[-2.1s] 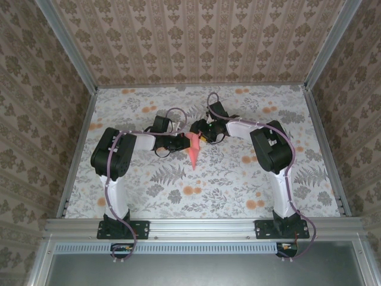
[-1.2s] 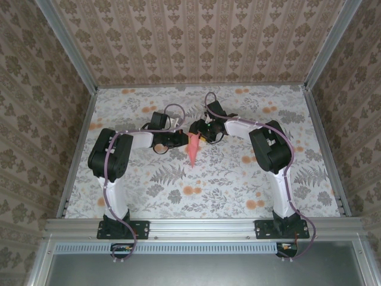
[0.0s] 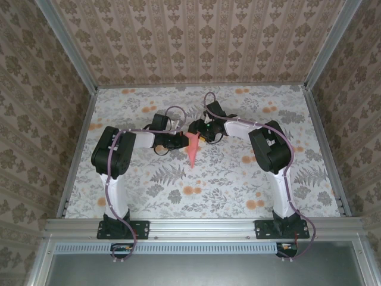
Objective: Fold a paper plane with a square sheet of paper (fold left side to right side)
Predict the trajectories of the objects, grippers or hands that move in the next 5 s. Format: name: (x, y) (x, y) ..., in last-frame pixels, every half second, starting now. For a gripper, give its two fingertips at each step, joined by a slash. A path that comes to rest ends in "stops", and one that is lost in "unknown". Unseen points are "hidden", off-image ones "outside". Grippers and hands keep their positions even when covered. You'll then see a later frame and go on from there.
robot's left gripper: (190, 144)/(190, 144) (190, 145)/(190, 145) (190, 145)/(190, 145) (190, 145)/(190, 145) (185, 145)/(188, 144) (194, 147)/(196, 146) (196, 157)/(199, 156) (195, 162)/(198, 160) stops
robot's right gripper: (189, 133)/(198, 138) (194, 131)/(199, 133) (196, 138)/(196, 138) (197, 142)/(197, 142) (197, 143)/(197, 143) (197, 143)/(197, 143) (197, 143)/(197, 143) (197, 142)/(197, 143) (196, 139)/(196, 139) (194, 145)/(194, 145) (193, 146)/(193, 146)

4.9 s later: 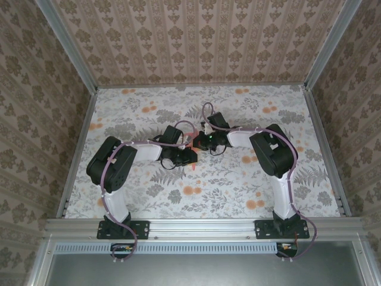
robot's left gripper: (195, 163)/(197, 162) (195, 163)/(197, 162) (195, 163)/(197, 162) (195, 163)/(197, 162) (195, 164)/(197, 163) (195, 164)/(197, 163) (194, 164)/(196, 163) (195, 163)/(198, 162) (194, 169)/(197, 168) (195, 170)/(198, 169) (195, 176)/(199, 175)
robot's right gripper: (193, 146)/(193, 146) (194, 142)/(194, 142) (194, 136)/(194, 136) (195, 130)/(195, 130) (201, 123)/(201, 123) (195, 137)/(195, 137) (194, 146)/(194, 146) stops

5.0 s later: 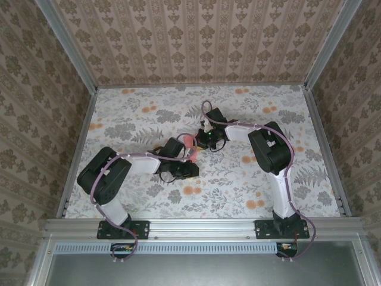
pink paper plane: (192, 149) (192, 147) (193, 146) (193, 146) (190, 143) (203, 149) (206, 150) (206, 150) (206, 150) (210, 133) (214, 126)
robot's left gripper: (195, 176)/(199, 175) (191, 168)/(197, 167) (163, 141)/(173, 138) (159, 139)/(169, 135) (157, 138)/(169, 134) (156, 138)/(168, 134) (155, 136)/(169, 132) (149, 130)/(165, 125) (148, 130)/(165, 125) (146, 131)/(164, 127) (147, 132)/(164, 129)
robot's right gripper: (194, 146)/(194, 146) (194, 143)/(195, 143) (199, 129)/(206, 130) (194, 150)/(200, 150) (195, 145)/(195, 145) (212, 157)/(213, 157) (215, 150)/(222, 151) (203, 159)/(212, 158) (204, 161)/(209, 160) (209, 146)/(209, 146) (219, 129)/(219, 129)

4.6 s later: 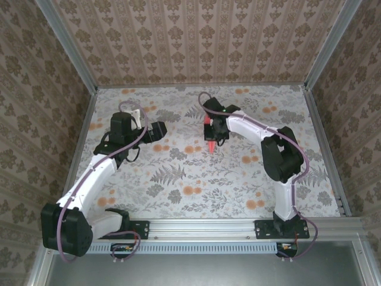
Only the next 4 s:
pink paper plane: (211, 129) (214, 126) (217, 122) stops
robot's left gripper: (146, 131)/(164, 127) (148, 132)/(165, 129) (148, 133)/(165, 129) (148, 131)/(165, 128) (145, 129)/(162, 125) (122, 126)/(142, 120) (106, 137)/(128, 133) (114, 140)/(135, 139) (119, 138)/(139, 140)
robot's right gripper: (211, 139)/(212, 139) (219, 129)/(220, 129) (217, 130)/(221, 129) (217, 130)/(222, 130) (221, 125)/(228, 125) (239, 132)/(259, 132) (259, 138)/(281, 141) (254, 131)/(275, 132) (254, 132)/(275, 132)

